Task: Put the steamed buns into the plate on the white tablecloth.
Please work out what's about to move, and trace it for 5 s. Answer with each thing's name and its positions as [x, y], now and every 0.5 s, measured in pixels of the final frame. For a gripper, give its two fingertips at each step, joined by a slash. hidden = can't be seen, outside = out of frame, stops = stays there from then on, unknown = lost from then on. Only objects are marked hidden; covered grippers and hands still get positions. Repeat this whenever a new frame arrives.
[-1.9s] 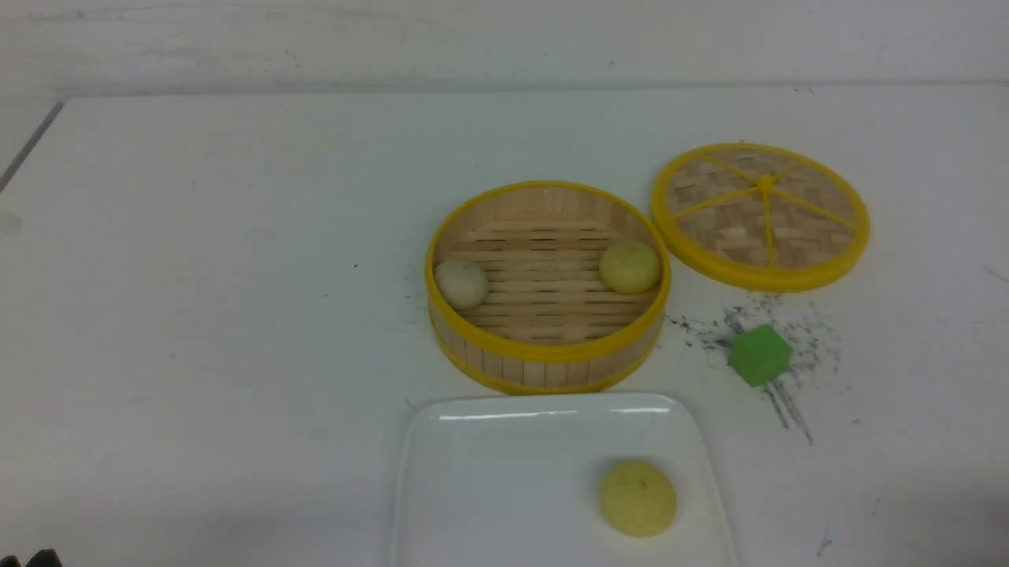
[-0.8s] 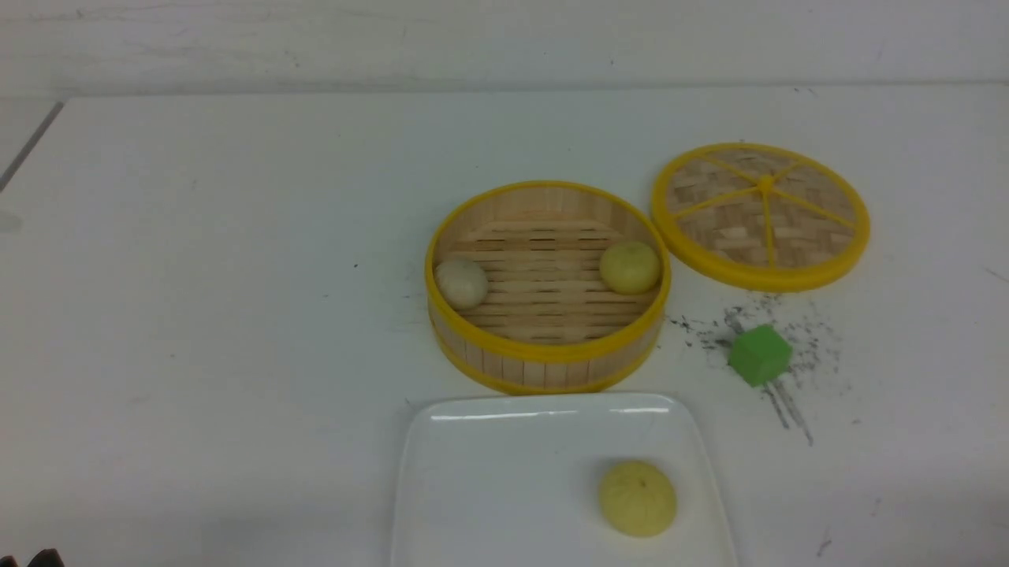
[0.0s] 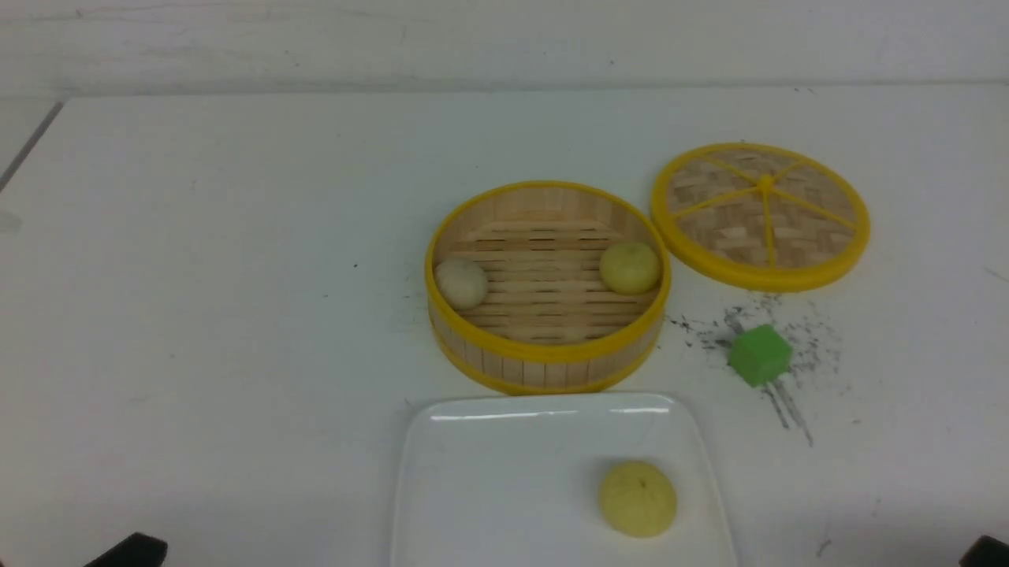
yellow steamed bun: [629, 266] [629, 266] [629, 266] [629, 266] [633, 267] [654, 238] [616, 455] hidden [602, 565] stops
robot's left gripper: outside/[142, 552] [59, 415]/[65, 409] [214, 457]/[215, 457] [221, 445]/[223, 444] [220, 445]/[225, 443] [219, 445]/[225, 443] [199, 458]/[207, 455] [193, 461]/[211, 454] [211, 344]/[252, 327] [419, 279]/[458, 275] [463, 242]/[502, 248]
robot's right gripper: [964, 561]/outside outside [785, 311]/[802, 314] [601, 265]/[635, 250] [617, 267]/[646, 246] [643, 231]/[645, 229] [631, 499]/[634, 497] outside/[599, 540] outside/[698, 507] [908, 467]/[908, 467] outside

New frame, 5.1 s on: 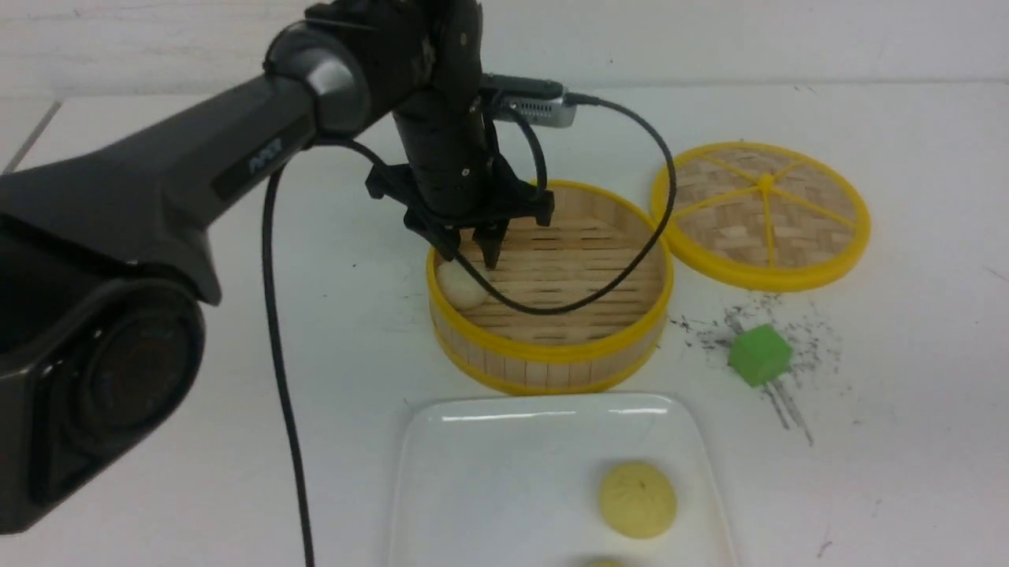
white steamed bun: [464, 283] [465, 281] [539, 177] [523, 357] [517, 512] [518, 522] stops
robot's left gripper: [456, 250]/[494, 258] [459, 267]/[479, 272] [530, 34]/[533, 34] [501, 406]/[505, 407] [507, 486]/[537, 497] [514, 371]/[583, 393] [519, 344]/[519, 344] [510, 338]/[510, 339] [506, 333]/[508, 334] [508, 328]/[511, 329] [311, 241]/[311, 241]
robot's right gripper: outside outside outside outside outside outside outside [1007, 539]/outside outside outside outside

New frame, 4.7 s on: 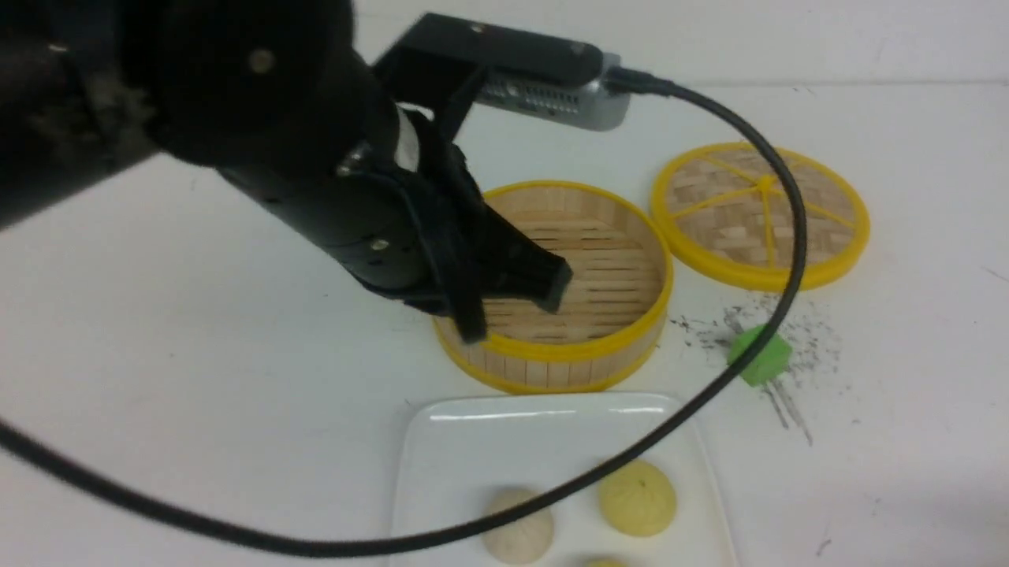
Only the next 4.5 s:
robot's left gripper: [473, 292]/[475, 292] [166, 249]/[167, 249] [142, 477]/[143, 477] [210, 484]/[213, 484] [181, 490]/[185, 490] [33, 543]/[42, 541] outside outside outside outside

